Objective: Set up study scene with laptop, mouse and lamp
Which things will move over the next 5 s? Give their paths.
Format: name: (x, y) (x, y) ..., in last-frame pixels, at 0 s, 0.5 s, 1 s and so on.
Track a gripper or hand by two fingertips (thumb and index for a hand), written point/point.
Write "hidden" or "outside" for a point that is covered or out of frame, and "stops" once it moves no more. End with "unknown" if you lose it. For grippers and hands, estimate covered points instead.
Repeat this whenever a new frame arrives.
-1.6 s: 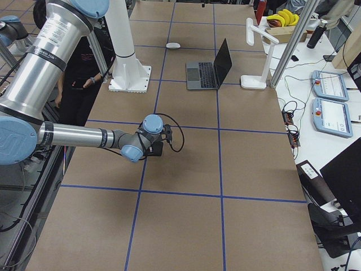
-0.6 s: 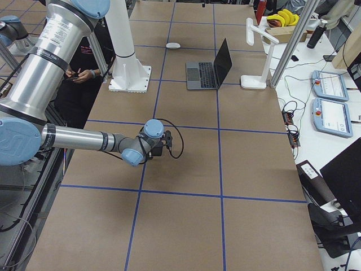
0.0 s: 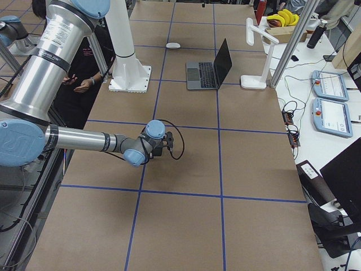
human hand on the left: (74, 76)/(77, 78) (73, 78)/(75, 81) (73, 80)/(72, 84) stops

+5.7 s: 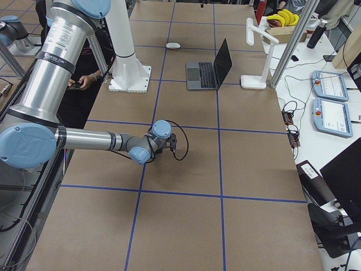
black mouse pad: (150, 145) (152, 144) (153, 144) (165, 136) (179, 126) (190, 116) (201, 107) (208, 99) (204, 99) (200, 99) (197, 100)
robot's right gripper: (151, 150)/(151, 152) (152, 149)/(152, 150) (155, 148)/(155, 148) (165, 139)/(165, 140) (180, 125)/(180, 125) (195, 112)/(195, 112) (207, 99)/(207, 99) (212, 91)/(212, 91) (204, 90)/(204, 90) (201, 91)/(201, 91) (201, 89)/(202, 89)

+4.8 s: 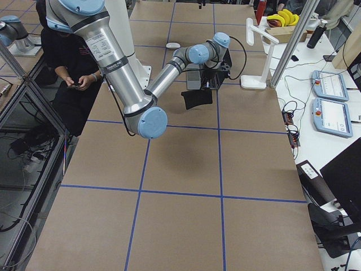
black mouse pad: (197, 99) (198, 103) (198, 107) (199, 110) stops
robot's left gripper: (203, 6)/(200, 8) (203, 6)/(200, 9) (203, 6)/(200, 9) (205, 5)/(202, 8) (204, 5)/(203, 8) (198, 11)/(199, 14) (192, 19)/(193, 24) (187, 27)/(187, 32) (182, 34)/(182, 39) (179, 37)/(178, 43) (177, 41)/(176, 46)
robot's right gripper: (201, 91)/(201, 92) (203, 85)/(203, 86) (203, 84)/(204, 89) (203, 79)/(205, 90) (205, 82)/(208, 94) (206, 85)/(209, 97) (205, 86)/(209, 99) (205, 87)/(209, 99) (205, 90)/(210, 103) stops

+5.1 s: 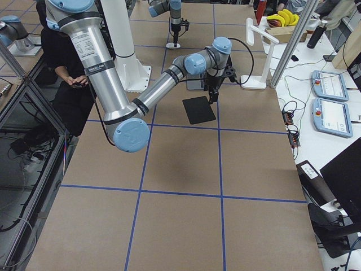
white computer mouse: (173, 46) (173, 46) (173, 46) (173, 46) (173, 46) (173, 47) (173, 47) (173, 48) (174, 50) (175, 51) (176, 55)
human hand on the right: (75, 81)/(74, 84) (77, 81)/(79, 87) (78, 81)/(80, 88) (80, 82)/(80, 88) stops
robot's left gripper: (177, 41)/(176, 47) (176, 41)/(175, 47) (174, 42)/(173, 48) (173, 43)/(172, 49) (173, 44)/(172, 49) (173, 45)/(172, 49) (173, 46)/(172, 50) (172, 46)/(172, 50) (173, 46)/(172, 50) (175, 50)/(174, 54) (178, 53)/(177, 57)

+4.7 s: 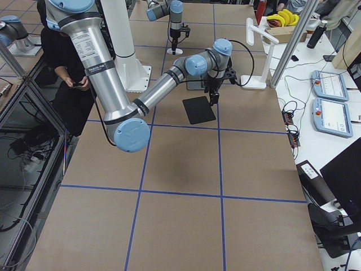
white computer mouse: (175, 51) (177, 57) (179, 60) hidden hidden hidden hidden (197, 98) (197, 97) stops
robot's left gripper: (176, 50)/(174, 54) (179, 55)/(178, 60) (182, 61)/(181, 65) (186, 66)/(185, 70) (192, 69)/(190, 74) (196, 76)/(195, 81) (198, 80)/(197, 85) (199, 82)/(198, 88) (200, 82)/(198, 88) (199, 80)/(197, 87) (197, 61)/(194, 68)
robot's right gripper: (206, 94)/(211, 106) (206, 95)/(211, 107) (206, 95)/(211, 107) (207, 95)/(211, 107) (207, 96)/(211, 108) (208, 96)/(212, 108) (208, 96)/(212, 108) (208, 96)/(212, 108) (209, 95)/(213, 108) (211, 95)/(215, 108) (222, 99)/(225, 112)

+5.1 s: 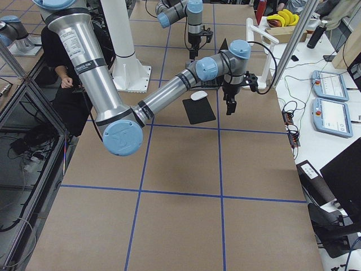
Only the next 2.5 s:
robot's left gripper: (197, 56)/(193, 63) (200, 33)/(196, 39) (208, 15)/(204, 20) outside/(213, 3) outside outside
robot's right gripper: (225, 101)/(229, 115) (233, 118)/(236, 133) (233, 128)/(235, 144) (229, 132)/(231, 149) (223, 141)/(225, 158) (216, 155)/(218, 173)

